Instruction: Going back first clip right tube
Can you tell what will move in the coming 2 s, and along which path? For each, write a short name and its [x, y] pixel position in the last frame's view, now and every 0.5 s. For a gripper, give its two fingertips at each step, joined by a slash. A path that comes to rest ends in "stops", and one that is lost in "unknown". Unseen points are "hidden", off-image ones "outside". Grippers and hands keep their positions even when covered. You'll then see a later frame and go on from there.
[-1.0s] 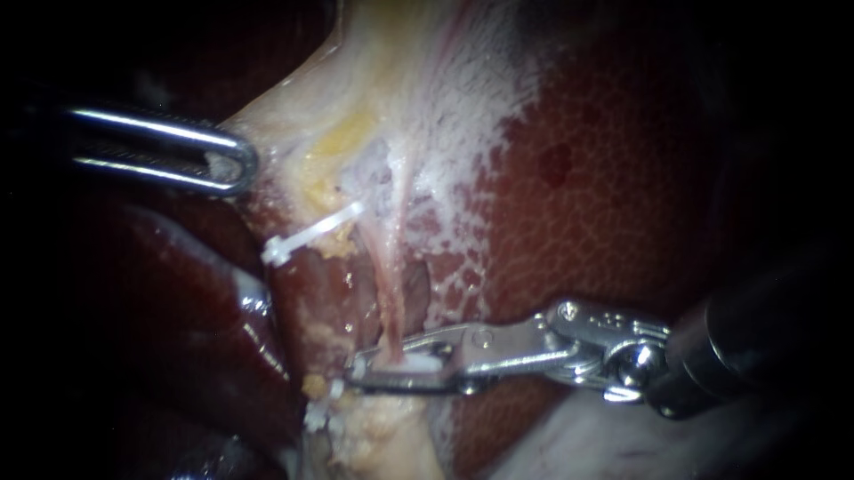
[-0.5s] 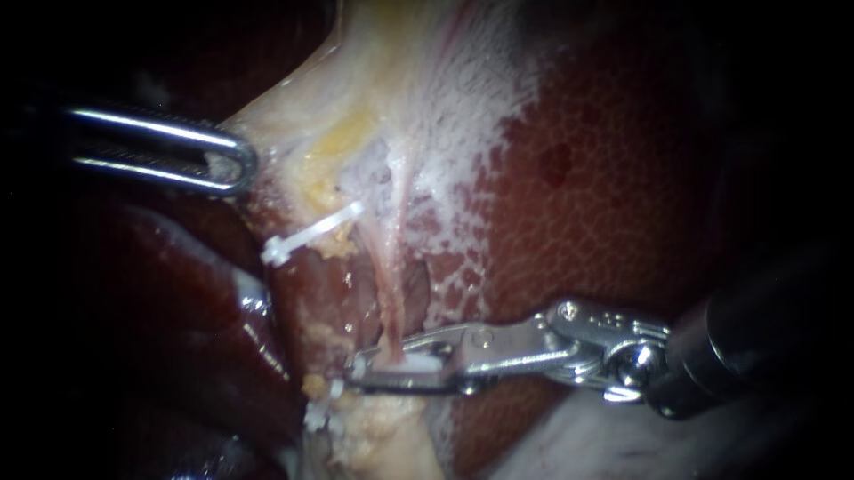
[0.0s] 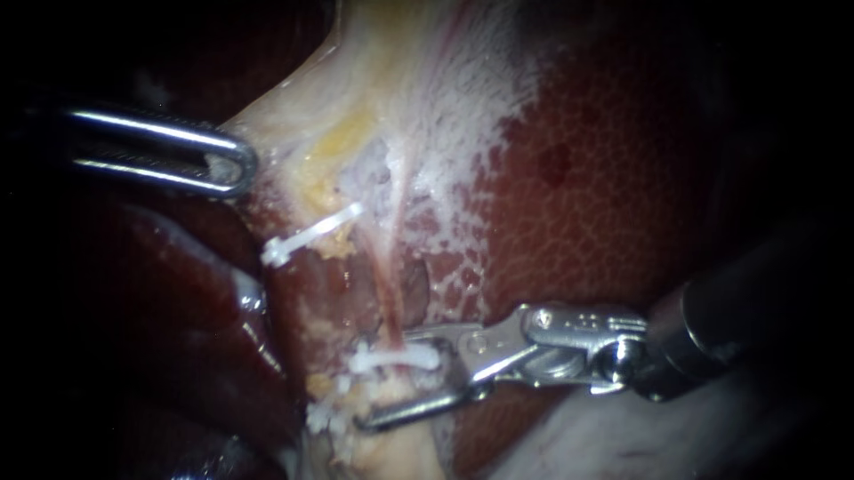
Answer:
right gripper: [359, 344]/[358, 424] [358, 336]/[364, 421] [403, 331]/[416, 419] [447, 294]/[458, 385] [492, 257]/[500, 352]

